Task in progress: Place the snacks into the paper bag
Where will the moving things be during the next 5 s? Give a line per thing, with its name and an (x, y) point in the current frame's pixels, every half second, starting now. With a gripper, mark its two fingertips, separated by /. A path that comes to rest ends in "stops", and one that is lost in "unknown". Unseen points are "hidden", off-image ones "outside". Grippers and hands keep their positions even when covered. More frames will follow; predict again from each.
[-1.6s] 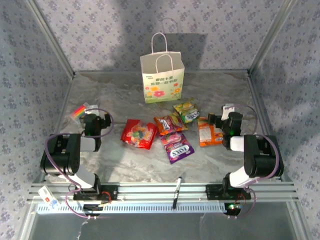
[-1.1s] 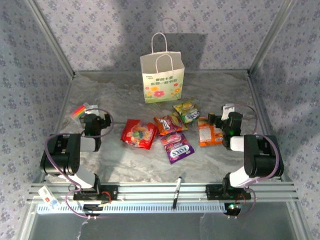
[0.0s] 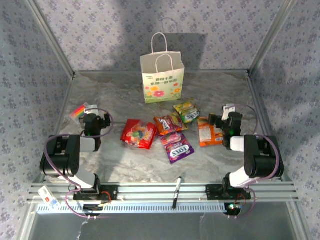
yellow-green Fox's candy bag: (187, 111) (187, 111) (187, 111) (187, 111) (187, 111) (189, 108) (193, 103) stops
robot's left gripper: (87, 117)/(104, 114) (83, 102)/(102, 99) (94, 105)/(112, 103) (94, 109)/(110, 107) (102, 120)/(116, 118) (107, 122)/(121, 120) (122, 124)/(135, 125) (112, 130)/(126, 128) (110, 136)/(124, 133) (118, 134)/(131, 131) (121, 135)/(134, 132)
robot's right gripper: (213, 114)/(229, 114) (216, 104)/(234, 105) (201, 99)/(218, 99) (179, 115)/(191, 113) (174, 117)/(181, 116) (182, 114)/(191, 113) (187, 110)/(196, 110) (167, 120)/(174, 118) (162, 129)/(168, 127) (170, 124)/(175, 123) (176, 118)/(183, 118)

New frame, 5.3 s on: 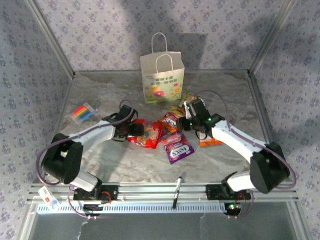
floral paper bag: (162, 77) (162, 77) (162, 77) (162, 77) (162, 77) (162, 77) (162, 77) (157, 79) (146, 83) (135, 88) (126, 102)
red snack bag: (145, 134) (153, 131) (158, 130) stops
orange Fox's candy bag: (174, 119) (179, 117) (182, 116) stops
robot's left gripper: (128, 134)/(141, 132) (142, 126)/(154, 125) (133, 99)/(148, 101) (128, 70)/(141, 70) (134, 65)/(145, 63) (136, 67)/(145, 65) (138, 69)/(145, 68) (140, 69)/(142, 69) (131, 67)/(132, 67) (113, 71)/(114, 71) (103, 85)/(103, 84)
robot's right gripper: (178, 124)/(186, 123) (187, 128)/(195, 128) (189, 123)/(201, 123) (189, 120)/(202, 120) (189, 124)/(201, 124) (190, 124)/(202, 124) (190, 124)/(203, 124) (192, 123)/(205, 123) (192, 124)/(205, 123) (189, 124)/(202, 123) (184, 126)/(197, 125)

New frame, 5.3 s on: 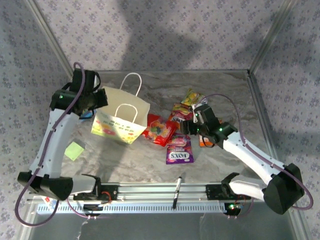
floral paper bag: (122, 114) (121, 118) (117, 121) (114, 124) (112, 125) (112, 125) (112, 125) (112, 125) (113, 125) (113, 125) (113, 117)
robot's left gripper: (101, 100)/(102, 99) (102, 108)/(103, 107) (93, 112)/(99, 110) (87, 116)/(96, 113) (79, 108)/(92, 106) (83, 101)/(100, 103) (90, 101)/(105, 104) (97, 99)/(109, 103) (102, 101)/(109, 105) (104, 104)/(105, 104) (99, 98)/(99, 98)
robot's right gripper: (182, 126)/(195, 124) (180, 126)/(193, 123) (177, 126)/(190, 123) (175, 125)/(188, 123) stops

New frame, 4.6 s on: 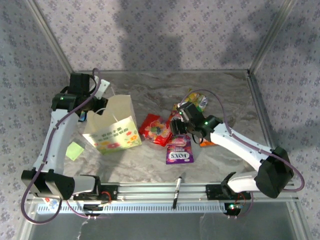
floral paper bag: (113, 124) (113, 115) (115, 108) (118, 108) (122, 109) (122, 112) stops
robot's left gripper: (104, 103)/(104, 103) (97, 96)/(97, 96) (99, 96)/(100, 96) (102, 98)/(103, 98) (106, 99)/(106, 99) (108, 105)/(109, 105) (104, 107)/(111, 105) (101, 106)/(110, 103) (88, 108)/(98, 105) (88, 121)/(98, 118) (85, 120)/(95, 116)
robot's right gripper: (173, 126)/(186, 123) (173, 126)/(187, 123) (174, 126)/(187, 122) (177, 125)/(191, 121) (180, 125)/(193, 122) (182, 125)/(196, 122) (182, 125)/(196, 122) (181, 126)/(195, 123) (185, 122)/(199, 120) (183, 120)/(198, 118) (181, 121)/(195, 120)

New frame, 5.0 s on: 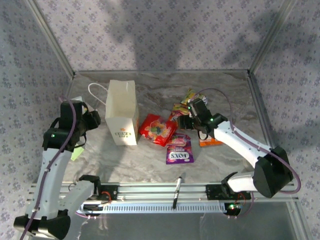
red snack bag: (158, 130) (158, 130) (158, 130) (158, 130) (158, 130) (158, 130) (158, 130) (158, 130) (158, 130) (158, 128) (165, 121)
robot's left gripper: (85, 120)/(95, 116) (94, 109)/(104, 106) (99, 101)/(108, 98) (105, 100)/(111, 98) (106, 100)/(110, 99) stops
robot's right gripper: (181, 121)/(194, 120) (179, 122)/(193, 120) (179, 122)/(193, 120) (176, 124)/(189, 122) (168, 128)/(180, 128) (167, 131)/(174, 131) (169, 133)/(173, 134) (170, 135)/(174, 136) (169, 136)/(173, 136) (170, 133)/(170, 133) (170, 118)/(170, 118)

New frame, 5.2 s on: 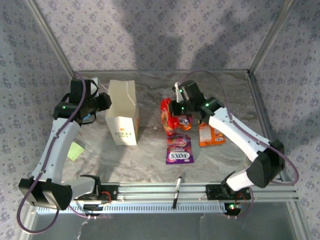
red snack bag: (170, 116) (170, 122) (170, 122) (170, 122) (170, 122) (167, 123) (164, 124) (165, 115) (162, 104) (157, 89) (148, 83)
robot's right gripper: (170, 108)/(170, 108) (168, 88)/(168, 88) (179, 104)/(190, 103) (178, 106)/(190, 107) (176, 110)/(185, 111) (177, 113)/(180, 114) (177, 115)/(177, 115) (170, 106)/(170, 106) (169, 95)/(169, 95) (167, 79)/(167, 78) (155, 74)/(155, 74)

